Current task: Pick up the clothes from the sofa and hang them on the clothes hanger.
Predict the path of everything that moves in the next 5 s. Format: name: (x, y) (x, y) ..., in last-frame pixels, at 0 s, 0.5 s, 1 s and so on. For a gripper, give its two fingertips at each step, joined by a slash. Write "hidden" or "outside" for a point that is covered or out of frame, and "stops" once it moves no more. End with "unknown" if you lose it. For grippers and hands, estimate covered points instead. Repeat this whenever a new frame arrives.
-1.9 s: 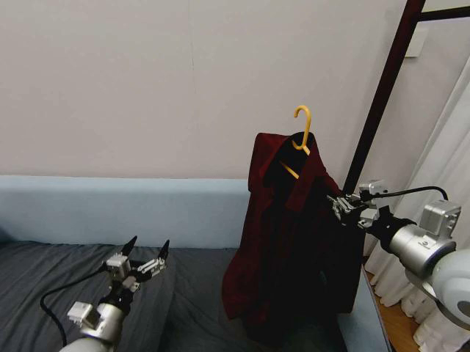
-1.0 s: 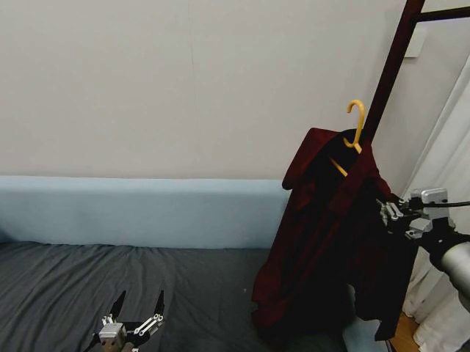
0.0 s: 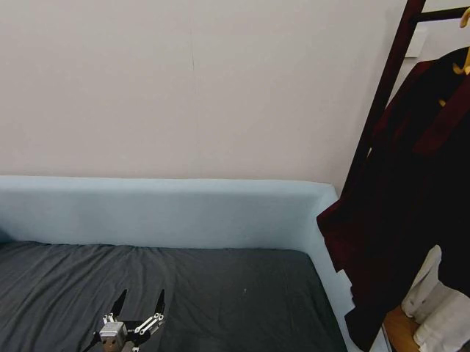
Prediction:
dark red shirt: (408, 192) (409, 181) (414, 185) (425, 163) (430, 165) (426, 166) (420, 143) (413, 136) (417, 145) (424, 157) (429, 166)
yellow clothes hanger: (460, 74) (459, 72) (463, 84) hidden hidden hidden (468, 56) (454, 49) hidden hidden hidden

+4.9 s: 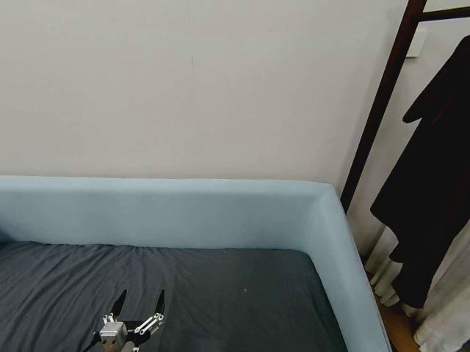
dark red shirt: (430, 167) (426, 160) (422, 153) (417, 144) (409, 133) (406, 125) (409, 129) (413, 135) (411, 140) (405, 142) (395, 139)
yellow clothes hanger: hidden hidden hidden (467, 50) (450, 43) (438, 35) (442, 36) (442, 36) (448, 40) (444, 40) (440, 41)
robot's right gripper: outside outside outside outside outside/(468, 73) (459, 57)/(456, 57) (460, 62)/(456, 62) (452, 65)/(449, 65) (451, 74)/(448, 74) (444, 71)/(432, 69) (443, 52)/(407, 51)

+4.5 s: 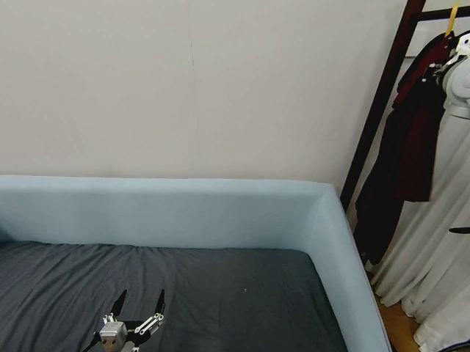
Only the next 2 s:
dark red shirt: (405, 142) (395, 139) (394, 135) stops
robot's right gripper: (444, 71)/(432, 69) (443, 52)/(407, 51) (439, 76)/(394, 81) (430, 199)/(390, 200) (419, 282)/(376, 281)

